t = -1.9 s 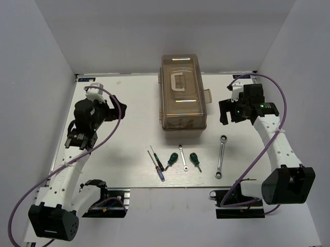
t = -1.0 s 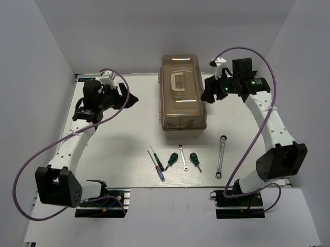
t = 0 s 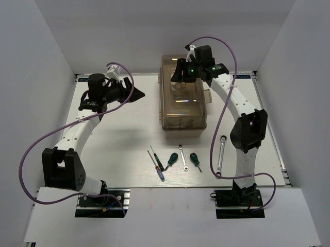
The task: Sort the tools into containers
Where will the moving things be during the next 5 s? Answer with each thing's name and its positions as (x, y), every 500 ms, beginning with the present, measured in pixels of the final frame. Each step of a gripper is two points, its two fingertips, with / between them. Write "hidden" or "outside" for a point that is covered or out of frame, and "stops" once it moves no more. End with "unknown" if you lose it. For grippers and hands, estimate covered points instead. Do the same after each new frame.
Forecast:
robot's left gripper: (137, 95)/(144, 94) (139, 90)/(146, 90) (140, 86)/(146, 86) (145, 79)/(150, 79) (155, 82)/(160, 81) (161, 85)/(167, 83) (163, 83)/(170, 81) (164, 81)/(170, 79) (167, 81)/(173, 79) (170, 82)/(174, 80) (171, 83)/(173, 82)
robot's right gripper: (171, 80)/(179, 80) (170, 81)/(175, 81) (169, 82)/(175, 83) (169, 85)/(171, 86) (167, 87)/(169, 87) (168, 86)/(169, 87) (168, 86)/(169, 87) (168, 85)/(169, 86) (168, 84)/(170, 86) (182, 84)/(186, 86) (209, 91)/(216, 95)

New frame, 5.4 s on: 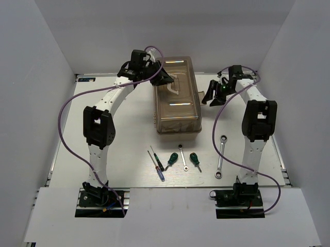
translucent brown toolbox: (178, 96) (176, 94) (175, 93) (174, 94) (170, 98) (168, 102) stops
large silver wrench: (221, 157) (221, 157) (221, 157) (221, 157) (221, 157) (221, 157) (221, 157) (221, 157) (223, 157) (226, 152) (222, 133)
robot's left gripper: (172, 82)/(173, 81) (170, 80)/(171, 80) (147, 73)/(148, 72) (134, 89)/(137, 87) (114, 96)/(123, 91) (107, 95)/(117, 90) (126, 122)/(135, 123) (127, 136)/(135, 138) (129, 137)/(137, 138) (136, 138)/(144, 139) (148, 142)/(156, 145)
robot's right gripper: (203, 102)/(210, 105) (202, 99)/(202, 99) (209, 98)/(209, 98) (218, 96)/(221, 99) (221, 96)/(226, 100) (229, 120)/(236, 120) (218, 152)/(227, 152) (220, 155)/(229, 157) (224, 158)/(225, 159) (226, 154)/(228, 155) (228, 135)/(230, 136)

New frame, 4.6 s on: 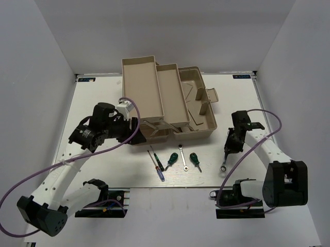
large silver wrench: (227, 150) (221, 130) (210, 111) (198, 108) (197, 114) stops
robot's left gripper: (138, 138)/(146, 140) (151, 143)/(158, 147) (173, 150)/(181, 156) (164, 154)/(174, 159) (149, 165)/(155, 166) (147, 164)/(157, 166) (145, 165)/(155, 166) stops
robot's right gripper: (226, 151)/(229, 152) (227, 131)/(229, 132) (206, 109)/(208, 109) (194, 104)/(201, 103) (200, 129)/(200, 129) (187, 161)/(192, 157) (183, 161)/(188, 157) (180, 159)/(184, 156) (181, 159)/(185, 156) (187, 160)/(188, 160) (181, 160)/(186, 157)

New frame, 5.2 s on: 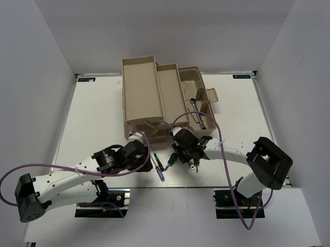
small silver wrench: (186, 158) (186, 158) (186, 158) (188, 157) (192, 153) (201, 145) (210, 130) (194, 122) stops
robot's left gripper: (142, 166)/(152, 166) (142, 166)/(151, 166) (142, 166)/(152, 167) (143, 165)/(153, 166) (149, 164)/(158, 166) (162, 160)/(170, 165) (167, 158)/(175, 164) (169, 156)/(176, 162) (172, 158)/(175, 161) (189, 112)/(193, 114) (175, 100)/(179, 101)
robot's right gripper: (181, 159)/(184, 156) (183, 158)/(184, 157) (185, 157)/(185, 157) (187, 157)/(187, 156) (188, 151)/(188, 150) (200, 147)/(200, 147) (210, 129)/(210, 129) (193, 110)/(202, 108) (204, 111)/(204, 111) (205, 152)/(214, 144) (202, 158)/(208, 153)

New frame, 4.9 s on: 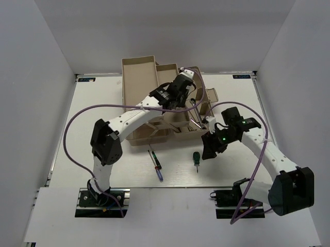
stubby green screwdriver: (196, 161) (196, 161) (197, 160) (199, 160) (187, 127) (172, 107) (179, 106) stops
blue-handled screwdriver: (156, 167) (156, 167) (156, 167) (156, 167) (156, 167) (156, 167) (156, 166) (157, 166) (168, 158) (161, 107) hidden
thin black and green screwdriver: (155, 157) (155, 157) (155, 157) (155, 157) (155, 157) hidden hidden hidden (167, 143) stops
robot's left gripper: (177, 98)/(181, 100) (173, 88)/(184, 92) (143, 111)/(155, 115) (143, 148)/(153, 152) (146, 170)/(156, 172) (148, 172)/(160, 172) (151, 171)/(160, 171) (155, 171)/(157, 171) (162, 166)/(165, 166) (158, 117)/(162, 118) (140, 90)/(143, 90)
robot's right gripper: (202, 158)/(209, 152) (196, 159)/(205, 153) (192, 162)/(201, 158) (196, 160)/(200, 158) (184, 127)/(189, 124) (168, 100)/(177, 96) (180, 101)/(191, 100) (186, 110)/(196, 109) (193, 120)/(194, 119) (200, 156)/(201, 145) (196, 161)/(194, 149)

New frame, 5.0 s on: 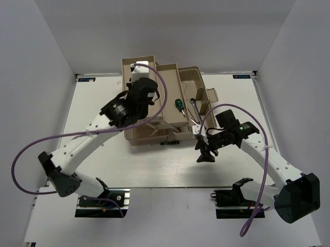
thin black and green screwdriver: (167, 143) (167, 143) (167, 143) (167, 143) (167, 143) (167, 143) (167, 143) (166, 143) (165, 144) (167, 149) (168, 150)
robot's left gripper: (140, 91)/(143, 91) (132, 88)/(144, 88) (107, 101)/(121, 98) (101, 118)/(115, 114) stops
robot's right gripper: (196, 161)/(195, 149) (191, 163)/(188, 151) (182, 163)/(179, 153) (175, 149)/(173, 144) (173, 147)/(172, 143) (172, 147)/(171, 143) (172, 146)/(170, 142) (172, 146)/(171, 142) (172, 147)/(171, 143) (175, 151)/(174, 148) (174, 150)/(173, 145)

